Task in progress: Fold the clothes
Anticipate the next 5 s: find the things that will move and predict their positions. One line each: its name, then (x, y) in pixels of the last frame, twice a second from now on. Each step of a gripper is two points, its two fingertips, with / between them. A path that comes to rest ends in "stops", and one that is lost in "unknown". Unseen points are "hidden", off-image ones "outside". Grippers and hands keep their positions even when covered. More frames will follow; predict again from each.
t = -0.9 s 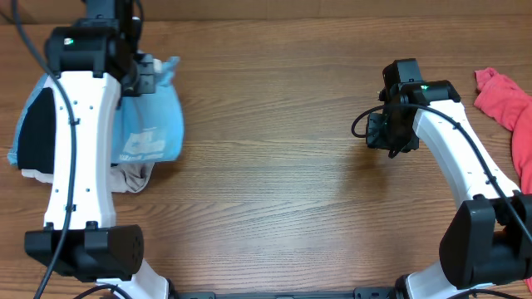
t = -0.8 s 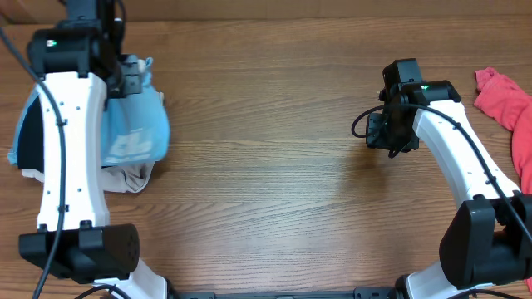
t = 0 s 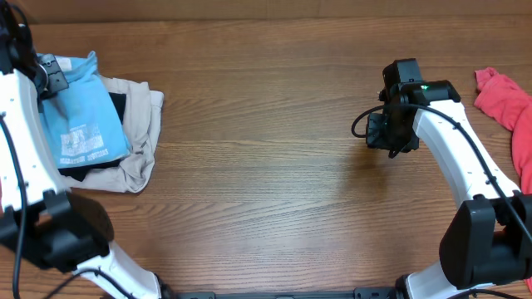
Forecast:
light blue printed T-shirt: (81, 114) (81, 118) (81, 118) (76, 119) (35, 128) (19, 133) stops
folded beige garment: (94, 135) (94, 135) (94, 135) (92, 136) (58, 145) (44, 150) stops
folded black garment: (72, 133) (72, 133) (72, 133) (71, 134) (35, 143) (20, 149) stops
robot's left gripper: (42, 93)/(46, 92) (17, 124)/(59, 102) (107, 73)/(149, 66) (147, 128)/(180, 126) (100, 134)/(132, 121) (104, 128)/(137, 113) (145, 89)/(186, 87) (147, 131)/(190, 123) (158, 130)/(209, 133) (137, 176)/(191, 185) (134, 206)/(186, 214)
robot's right gripper: (371, 143)/(387, 146) (372, 144)/(387, 146) (371, 144)/(387, 146) (372, 145)/(387, 148) (372, 145)/(387, 147) (369, 141)/(389, 144) (343, 101)/(379, 107) (362, 108)/(403, 119) (377, 141)/(420, 153) (399, 174)/(447, 180) (399, 174)/(447, 180)

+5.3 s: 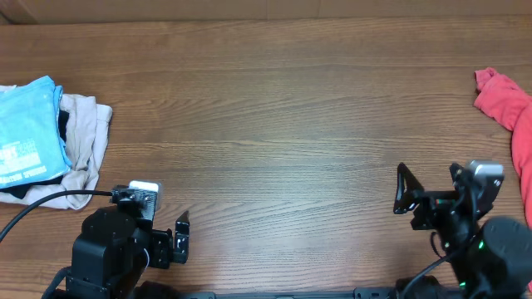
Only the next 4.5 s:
robot's left gripper: (134, 207)/(186, 214) (134, 207)/(186, 214) (134, 207)/(186, 214) (134, 207)/(186, 214) (99, 212)/(152, 199) (116, 184)/(162, 175) (127, 173)/(173, 170) (133, 178)/(178, 175) stops
robot's right gripper: (399, 165)/(449, 165) (364, 172)/(407, 160) (363, 175)/(405, 165) stops

